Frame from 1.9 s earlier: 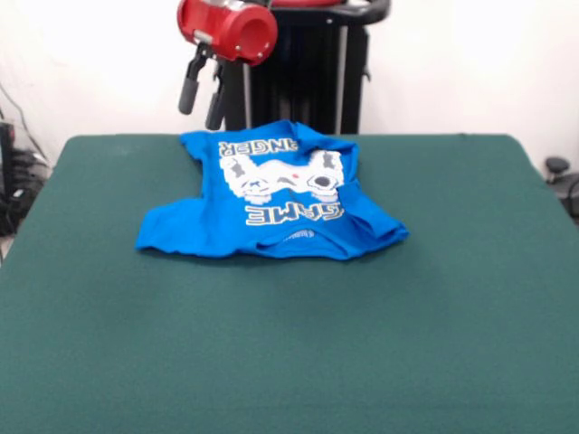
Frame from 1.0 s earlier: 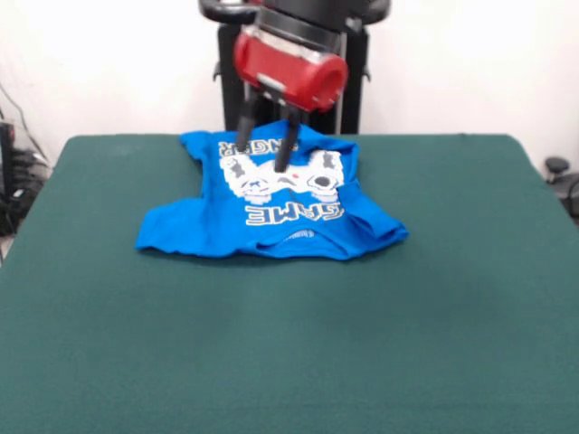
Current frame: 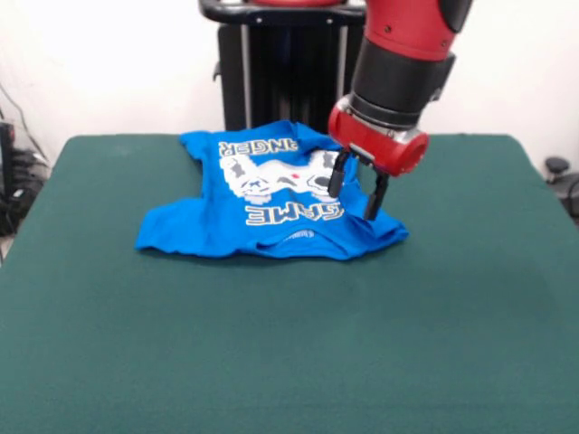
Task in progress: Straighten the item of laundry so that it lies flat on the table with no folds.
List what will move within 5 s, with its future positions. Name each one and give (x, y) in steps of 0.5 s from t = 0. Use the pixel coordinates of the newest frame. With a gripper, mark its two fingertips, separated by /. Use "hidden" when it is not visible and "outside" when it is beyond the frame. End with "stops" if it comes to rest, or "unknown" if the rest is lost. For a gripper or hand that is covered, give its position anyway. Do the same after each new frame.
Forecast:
gripper: (365, 218)/(339, 200) (364, 221)/(338, 203) (364, 223)/(341, 205) (362, 211)/(341, 194) (366, 210)/(344, 193) (379, 222)/(358, 208) (371, 218)/(371, 218) (384, 212)/(384, 212) (406, 215)/(381, 200) (411, 220)/(386, 205) (392, 231)/(369, 215)

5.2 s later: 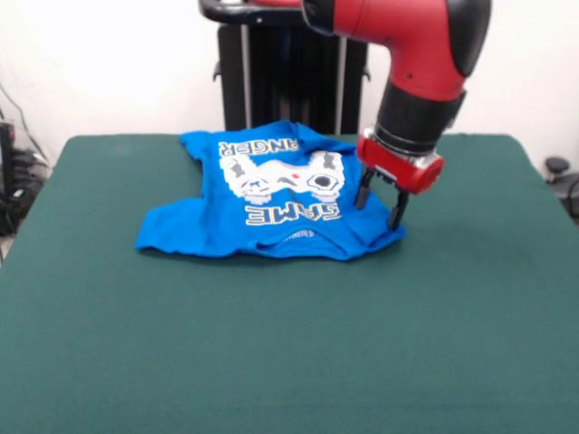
gripper: (388, 228)/(365, 213) (385, 218)/(373, 211) (378, 215)/(378, 215) (376, 227)/(353, 211) (357, 234)/(336, 217) (355, 240)/(335, 223) (373, 236)/(352, 219) (389, 234)/(367, 218) (385, 247)/(363, 231) (380, 250)/(363, 238) (369, 244)/(369, 244)

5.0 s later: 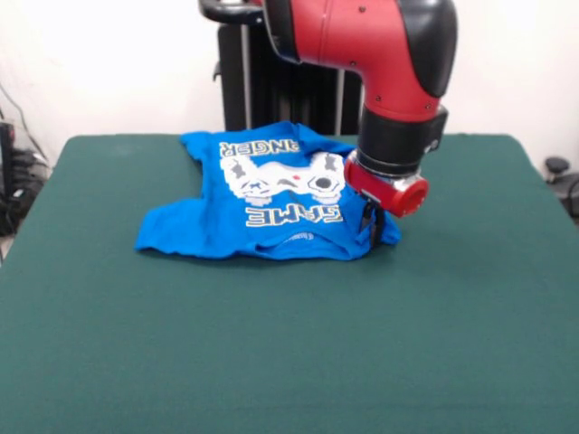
gripper: (369, 244)/(369, 244) (369, 244)/(369, 244) (385, 258)/(363, 242) (385, 257)/(363, 242) (385, 256)/(363, 241) (382, 242)/(361, 228) (365, 222)/(345, 208) (344, 231)/(325, 218) (346, 229)/(327, 217) (352, 209)/(333, 196) (361, 185)/(340, 172)

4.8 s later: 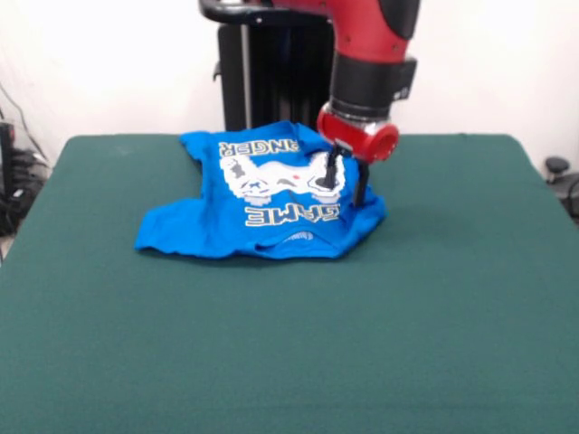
blue printed T-shirt: (267, 194) (271, 196) (272, 196) (272, 196) (272, 197) (273, 199) (276, 199) stops
gripper: (356, 196)/(336, 184) (361, 184)/(341, 172) (355, 203)/(335, 191) (350, 220)/(331, 208) (349, 219)/(333, 209) (343, 214)/(343, 214) (343, 210)/(343, 210) (366, 212)/(346, 201) (364, 213)/(343, 201) (353, 213)/(341, 206) (347, 211)/(347, 211)

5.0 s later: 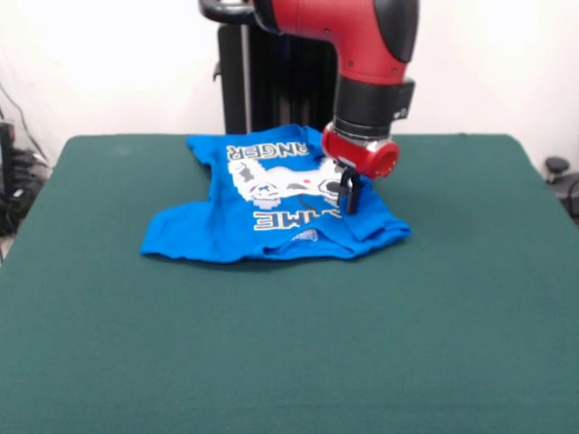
blue printed T-shirt: (278, 199) (279, 199) (310, 206) (318, 207) stops
gripper: (347, 211)/(347, 211) (348, 212)/(348, 212) (381, 194)/(381, 194) (387, 191)/(387, 191) (386, 200)/(381, 197) (400, 196)/(377, 185) (415, 164)/(390, 154) (404, 210)/(380, 199) (392, 247)/(370, 234) (404, 242)/(382, 230) (422, 231)/(399, 219)

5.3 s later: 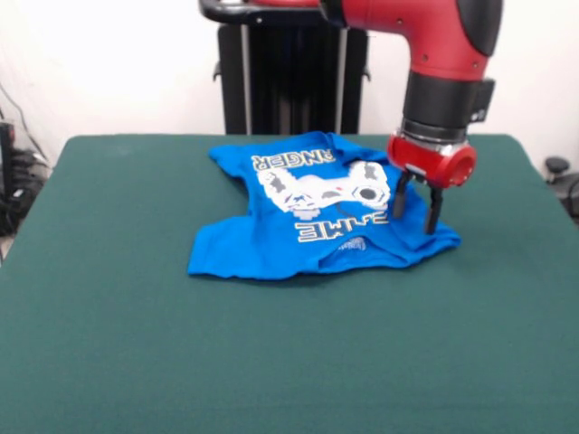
gripper: (425, 233)/(402, 220) (417, 240)/(395, 227) (417, 240)/(395, 227) (417, 240)/(394, 226) (416, 240)/(394, 226) (413, 238)/(394, 227) (398, 232)/(398, 232) (392, 232)/(392, 232) (410, 197)/(410, 197) (415, 194)/(415, 194) (415, 206)/(415, 206)

